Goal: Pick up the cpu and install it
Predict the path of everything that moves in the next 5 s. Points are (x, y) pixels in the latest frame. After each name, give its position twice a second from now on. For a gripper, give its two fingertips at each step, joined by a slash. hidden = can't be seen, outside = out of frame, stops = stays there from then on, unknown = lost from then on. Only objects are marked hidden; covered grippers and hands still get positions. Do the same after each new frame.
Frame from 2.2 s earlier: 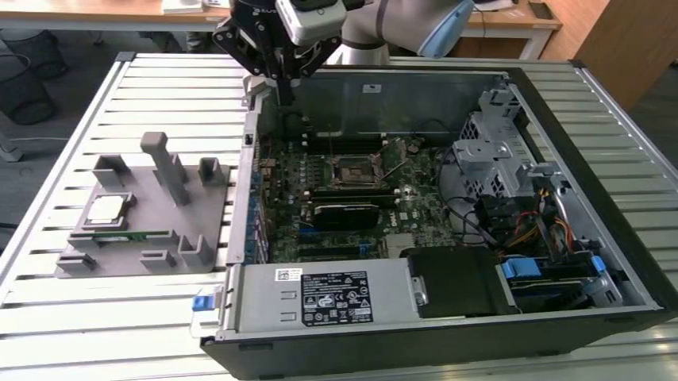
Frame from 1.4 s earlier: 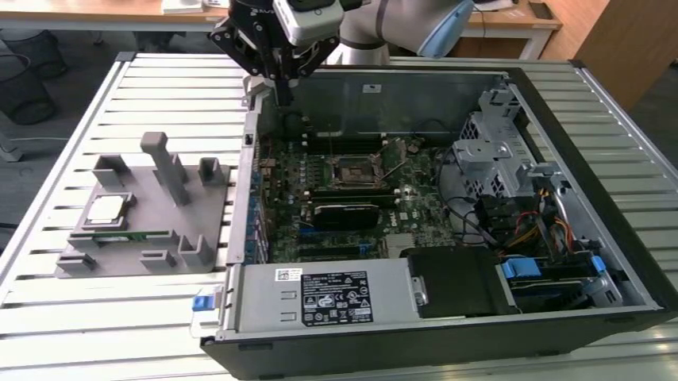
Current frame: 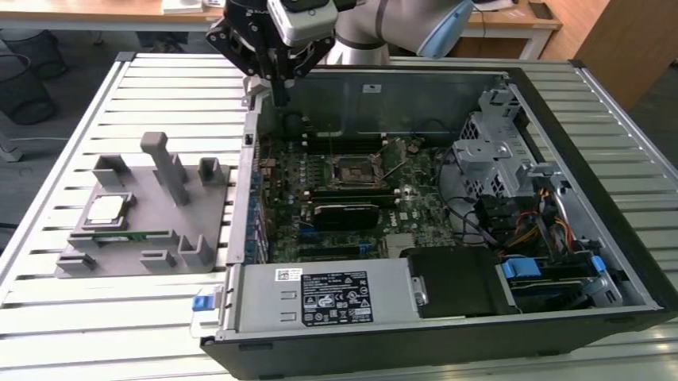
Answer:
gripper: (283, 108)/(283, 108) (281, 108)/(281, 108) (279, 108)/(278, 108) (276, 108)/(276, 108) (274, 109)/(273, 109) (271, 109)/(271, 109) (268, 109)/(268, 109) (265, 109)/(265, 109) (263, 109)/(262, 109) stops

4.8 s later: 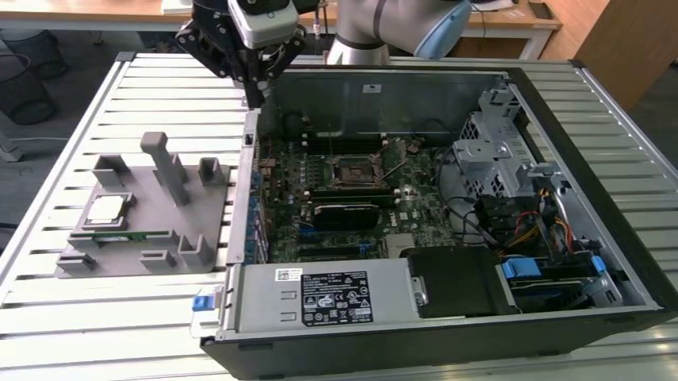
gripper: (259, 110)/(259, 110) (257, 110)/(257, 110) (255, 110)/(255, 110) (253, 110)/(253, 110) (251, 110)/(250, 110) (249, 111)/(248, 111) (246, 111)/(246, 111) (244, 111)/(244, 111) (242, 111)/(241, 111) stops

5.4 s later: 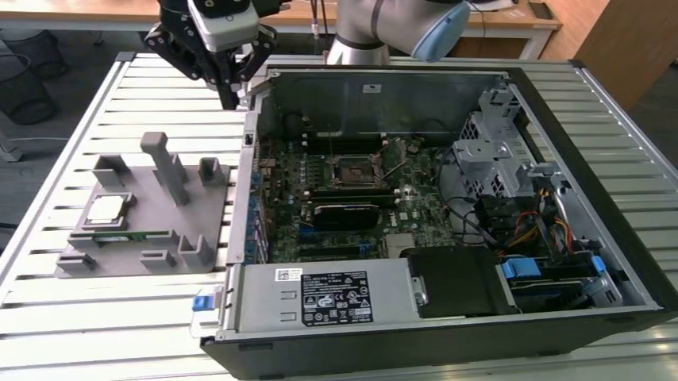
gripper: (235, 112)/(234, 112) (233, 112)/(232, 112) (230, 112)/(230, 112) (228, 112)/(228, 112) (226, 112)/(225, 112) (222, 113)/(222, 113) (220, 113)/(219, 113) (217, 113)/(217, 113) (216, 114)/(215, 114) (213, 114)/(213, 114) (210, 114)/(209, 114)

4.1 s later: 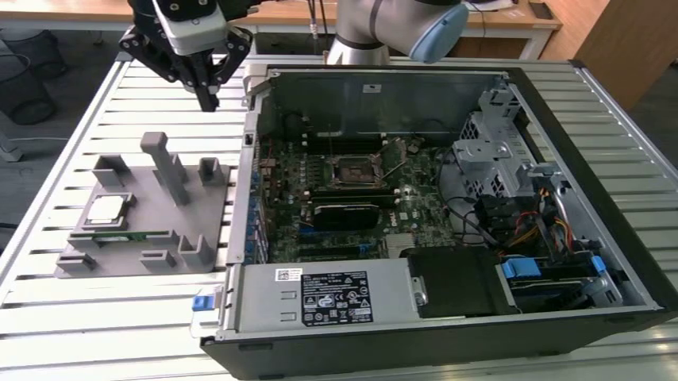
gripper: (215, 114)/(215, 114) (213, 114)/(212, 114) (209, 114)/(209, 114) (204, 115)/(204, 115) (200, 115)/(199, 115) (196, 115)/(195, 115) (192, 116)/(191, 116) (188, 116)/(187, 116) (183, 117)/(183, 117) (176, 117)/(176, 117) (166, 117)/(165, 117)

